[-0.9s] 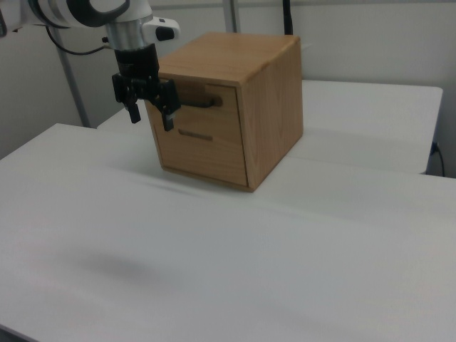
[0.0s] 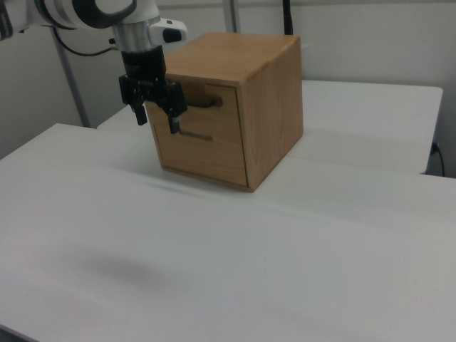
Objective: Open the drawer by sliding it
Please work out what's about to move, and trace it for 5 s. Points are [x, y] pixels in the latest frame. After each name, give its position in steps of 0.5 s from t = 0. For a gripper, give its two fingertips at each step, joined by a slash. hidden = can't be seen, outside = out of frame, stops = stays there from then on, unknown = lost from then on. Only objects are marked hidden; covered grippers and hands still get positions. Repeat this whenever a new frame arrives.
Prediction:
gripper: [176, 132]/[146, 125] [176, 133]/[146, 126] [178, 133]/[149, 126] [179, 125]/[160, 109] [174, 114]/[177, 87] [173, 108]/[179, 84] [171, 108]/[176, 88] [177, 114]/[181, 98] [182, 110]/[184, 104] [176, 111]/[178, 105] [159, 116]/[160, 109]

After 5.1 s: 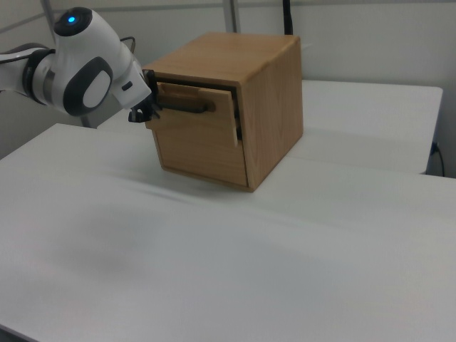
wooden drawer with black handle: [209, 98] [209, 98] [212, 95] [206, 100] [199, 106] [191, 112] [182, 119] [175, 125] stops
gripper: [157, 117]/[159, 110] [162, 111]/[164, 103] [180, 114]/[182, 106] [181, 112]/[183, 107] [170, 122]/[171, 116] [150, 135]/[152, 129] [133, 146]/[135, 140] [115, 143]/[119, 117] [108, 133]/[87, 112] [151, 137]/[123, 130] [158, 135]/[129, 130]

